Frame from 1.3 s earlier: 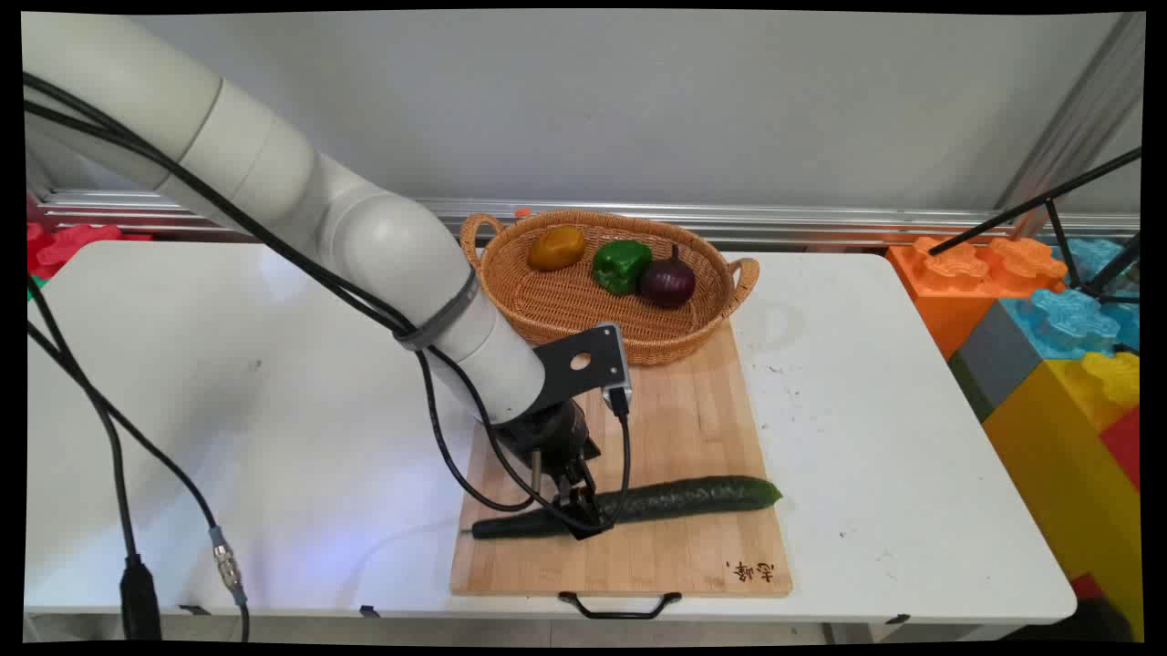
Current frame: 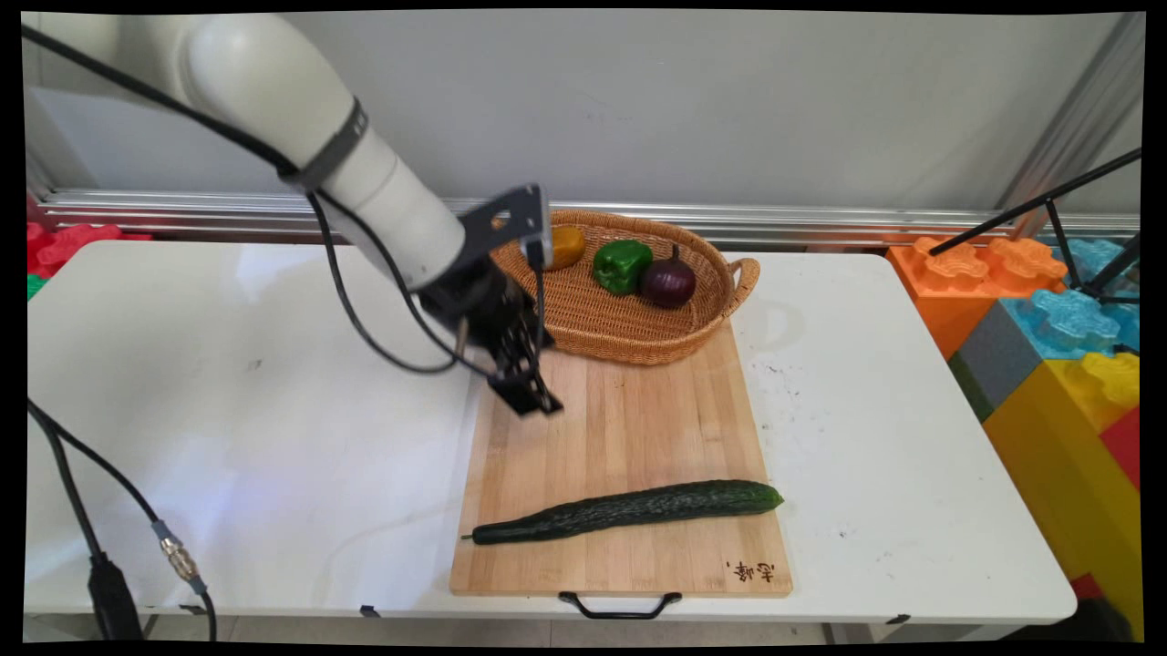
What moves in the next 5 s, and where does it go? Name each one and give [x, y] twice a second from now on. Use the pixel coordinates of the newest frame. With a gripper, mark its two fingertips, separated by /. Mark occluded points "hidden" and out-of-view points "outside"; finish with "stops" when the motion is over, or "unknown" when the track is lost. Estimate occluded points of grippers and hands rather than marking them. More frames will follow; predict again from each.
yellow potato: [556, 248] [556, 248] [556, 248] [556, 248] [558, 246] [565, 246] [573, 225] [617, 246] [665, 283] [684, 377] [669, 415]
black robot gripper: [527, 412]/[554, 406] [535, 307]/[554, 302] [565, 272]/[579, 265] [574, 265]/[584, 255] [573, 272]/[566, 245] [567, 267]/[563, 241] [575, 250]/[575, 221] [614, 276]/[615, 242] [656, 318]/[659, 279] [669, 413]/[674, 371] [662, 448]/[664, 406]

